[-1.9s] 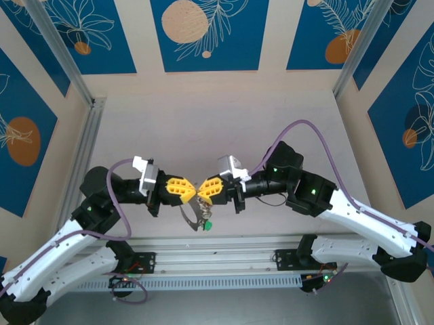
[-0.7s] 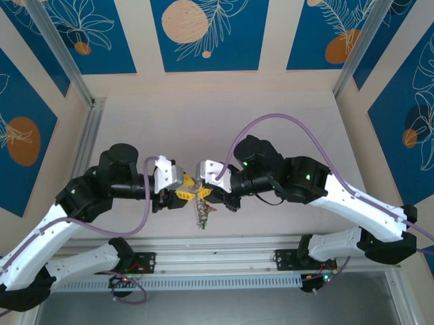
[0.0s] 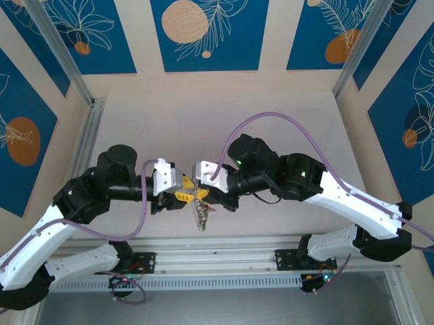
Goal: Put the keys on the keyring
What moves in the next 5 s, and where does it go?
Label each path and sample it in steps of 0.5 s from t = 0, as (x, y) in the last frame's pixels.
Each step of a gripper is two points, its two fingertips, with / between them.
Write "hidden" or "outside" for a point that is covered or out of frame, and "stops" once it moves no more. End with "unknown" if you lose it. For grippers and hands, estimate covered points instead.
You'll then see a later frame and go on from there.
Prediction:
green-headed key: (202, 227) (186, 225) (197, 226) (200, 229) (196, 232) (198, 233) (202, 232) (203, 234) (201, 234) (198, 234) (197, 234)
red-headed key: (210, 209) (199, 217) (205, 212) (208, 211) (206, 217) (207, 218) (209, 215) (210, 215) (209, 216) stops
robot's left gripper: (193, 187)/(194, 197) (194, 188)/(194, 195) (196, 194)/(196, 195) (194, 195)/(194, 196) (197, 197)/(197, 197) (196, 197)/(196, 198) (195, 197)/(195, 198) stops
robot's right gripper: (198, 195)/(198, 195) (199, 196)/(199, 195) (200, 195)/(200, 195) (199, 196)/(199, 192) (200, 196)/(200, 195) (200, 196)/(200, 195) (211, 204)/(211, 193) (202, 203)/(202, 193) (200, 200)/(200, 200) (197, 200)/(197, 200) (209, 205)/(208, 192)

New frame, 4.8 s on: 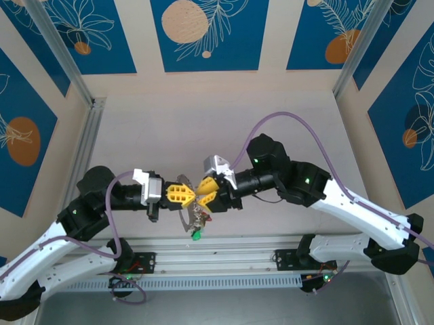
metal key holder with rings: (191, 205) (193, 206) (195, 206) (196, 206) (197, 203) (197, 200) (196, 202) (198, 203) (197, 205) (202, 206) (200, 206)
green-headed key: (197, 234) (197, 234) (197, 233) (198, 232) (197, 226) (195, 222) (198, 225) (202, 225) (196, 228) (204, 229) (204, 229)
red-headed key: (207, 218) (207, 218) (206, 217) (207, 215) (206, 211) (205, 208) (206, 209) (208, 209) (206, 212) (211, 213) (212, 212)
robot's left gripper: (194, 196)/(194, 196) (192, 196)/(192, 197) (196, 197)/(196, 197) (197, 196)/(197, 197) (194, 176)/(196, 193) (194, 179)/(197, 193) (193, 186)/(194, 193) (194, 191)/(194, 192) stops
robot's right gripper: (198, 203)/(197, 194) (211, 201)/(210, 188) (199, 200)/(198, 193) (198, 198)/(198, 198) (201, 190)/(201, 190) (198, 190)/(198, 190) (197, 193)/(197, 193) (198, 194)/(197, 191) (213, 192)/(213, 180) (208, 199)/(208, 192) (205, 199)/(205, 192)

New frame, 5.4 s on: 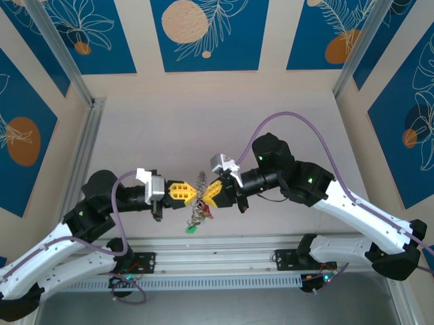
green-headed key: (191, 230) (197, 225) (202, 226) (201, 230) (200, 234) (197, 233) (193, 233) (198, 233) (199, 232) (196, 231) (198, 229)
robot's right gripper: (204, 199)/(204, 199) (202, 199)/(202, 199) (214, 201)/(213, 191) (207, 197)/(207, 188) (203, 199)/(203, 187) (202, 193)/(203, 180) (203, 197)/(207, 175) (210, 203)/(210, 188) (207, 202)/(206, 192) (206, 201)/(206, 198) (207, 199)/(207, 199)

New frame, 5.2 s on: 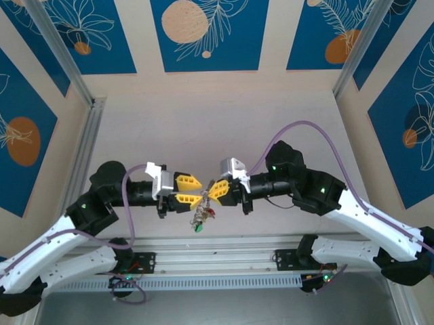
metal key holder with rings: (203, 204) (203, 209) (200, 211) (197, 212) (196, 212) (198, 212) (199, 210) (198, 209) (200, 210) (202, 212) (198, 209)
green-headed key: (199, 227) (197, 234) (196, 235) (195, 234) (194, 234) (198, 235) (198, 233) (199, 233) (203, 235) (202, 237) (194, 234)
red-headed key: (212, 213) (211, 220) (208, 221) (206, 219) (204, 219) (208, 217) (209, 215) (209, 215) (210, 216) (210, 219) (206, 218)
robot's left gripper: (202, 187)/(202, 198) (201, 184)/(201, 197) (200, 190)/(200, 202) (199, 195)/(199, 205) (197, 201)/(197, 202) (195, 202)/(195, 202) (200, 198)/(200, 198) stops
robot's right gripper: (209, 195)/(209, 195) (208, 201)/(208, 201) (205, 205)/(205, 205) (201, 202)/(201, 202) (201, 202)/(201, 201) (212, 198)/(212, 186) (205, 204)/(204, 200) (203, 202)/(203, 200) (204, 204)/(204, 203) (206, 206)/(206, 206) (202, 205)/(201, 202)

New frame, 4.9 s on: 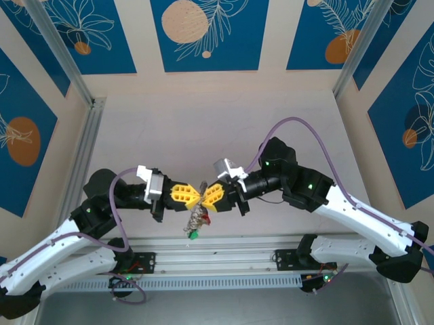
green-headed key: (194, 235) (195, 232) (208, 232) (209, 230) (192, 235) (193, 235) (191, 231) (191, 229) (191, 225) (190, 221) (189, 221)
red-headed key: (206, 219) (207, 217) (216, 214) hidden (206, 218) (209, 217) (207, 219) (206, 216) (204, 214) stops
robot's left gripper: (200, 196)/(200, 197) (201, 195)/(201, 195) (200, 194)/(200, 195) (201, 194)/(201, 194) (200, 195)/(200, 195) (200, 195)/(200, 195) (202, 192)/(202, 193) (197, 181)/(198, 189) (197, 185)/(198, 193) (196, 186)/(196, 195) (196, 191)/(196, 191)
robot's right gripper: (202, 205)/(202, 203) (202, 203)/(202, 200) (215, 206)/(214, 194) (209, 201)/(208, 188) (206, 200)/(205, 188) (204, 198)/(203, 195) (206, 193)/(206, 193) (201, 190)/(201, 190) (200, 193)/(200, 192) (197, 190)/(197, 190) (197, 194)/(197, 188)

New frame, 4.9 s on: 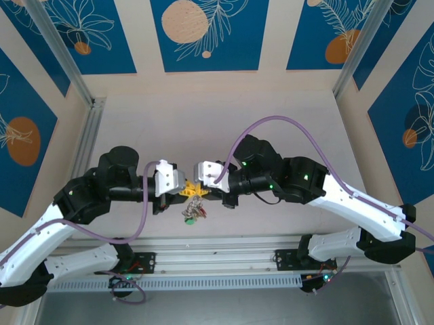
metal key holder with rings: (195, 202) (196, 206) (199, 206) (202, 206) (200, 211) (198, 207) stops
green-headed key: (190, 221) (186, 224) (195, 228) (204, 232) (208, 233) (195, 229) (206, 231) (212, 230) (202, 231) (195, 230) (200, 229)
red-headed key: (203, 212) (201, 215) (207, 215) (213, 215) (214, 213) (209, 214) (214, 212) hidden hidden (207, 216) (210, 214)
robot's right gripper: (197, 191)/(197, 191) (210, 195)/(210, 188) (212, 204)/(212, 200) (207, 203)/(206, 199) (203, 203)/(203, 201) (204, 208)/(204, 204) (211, 203)/(210, 197) (208, 203)/(207, 197) (206, 204)/(205, 194) (206, 198)/(206, 189) (203, 198)/(203, 196)

